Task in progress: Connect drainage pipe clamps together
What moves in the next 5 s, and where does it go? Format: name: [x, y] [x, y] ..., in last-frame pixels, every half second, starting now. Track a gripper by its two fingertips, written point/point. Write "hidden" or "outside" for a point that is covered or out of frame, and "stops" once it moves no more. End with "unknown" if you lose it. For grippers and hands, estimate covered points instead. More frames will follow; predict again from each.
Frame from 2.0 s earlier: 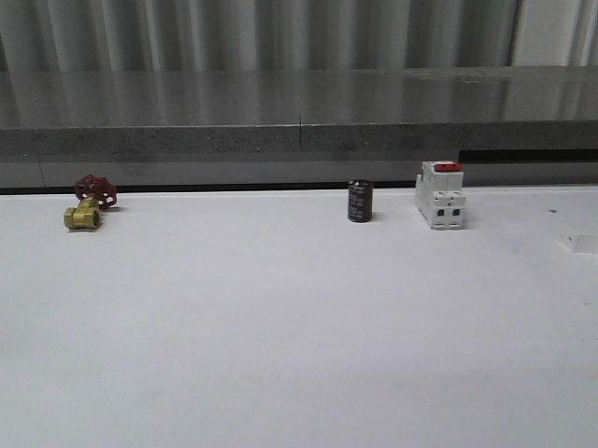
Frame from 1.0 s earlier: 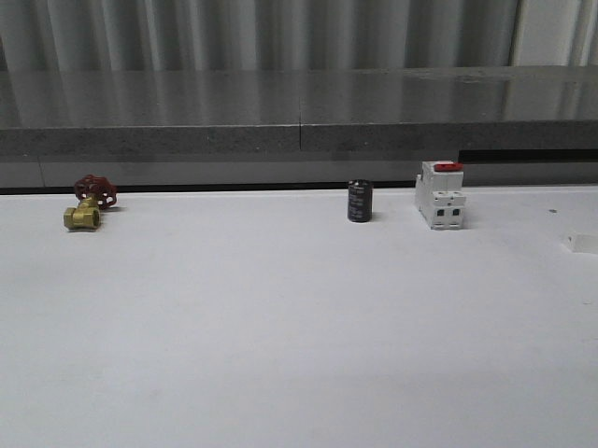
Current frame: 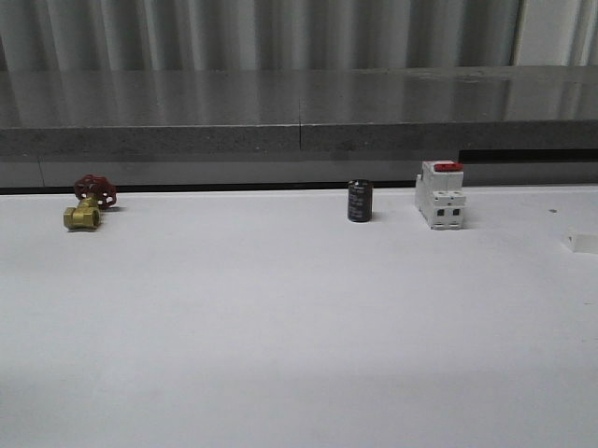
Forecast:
white half-ring pipe clamp: hidden hidden hidden hidden hidden hidden [137, 219] [174, 265] [191, 286] stops
robot's left gripper: outside outside outside outside outside outside [68, 217]/[84, 216] [139, 286]/[178, 284] [95, 165]/[148, 163] outside outside

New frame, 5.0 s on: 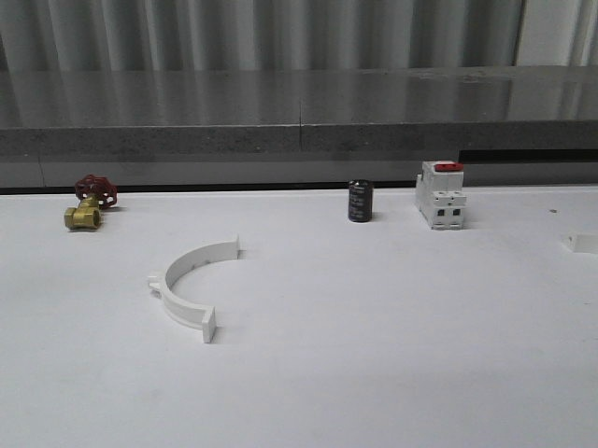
white half-ring pipe clamp: [585, 244] [585, 244] [585, 244] [585, 244] [585, 244] [585, 244] [585, 244] [580, 241] [531, 227] [354, 234] [319, 255]
robot's right gripper: outside outside outside outside outside outside outside outside [571, 226]/[596, 227] [374, 234]/[397, 235] [296, 279]/[318, 279]

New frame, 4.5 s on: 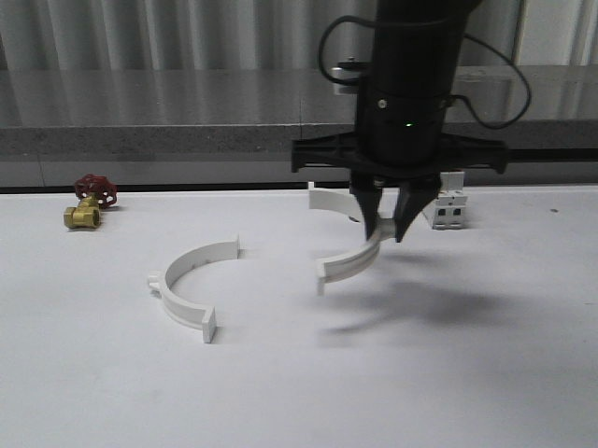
white half-ring pipe clamp: [354, 234] [319, 255] [283, 275] [261, 287] stops
robot's right gripper: [374, 234]/[397, 235] [296, 279]/[318, 279] [293, 280]/[314, 281] [287, 277]/[308, 280] [286, 283]/[307, 285] [271, 274]/[317, 278] [405, 130]/[456, 127] outside outside outside outside

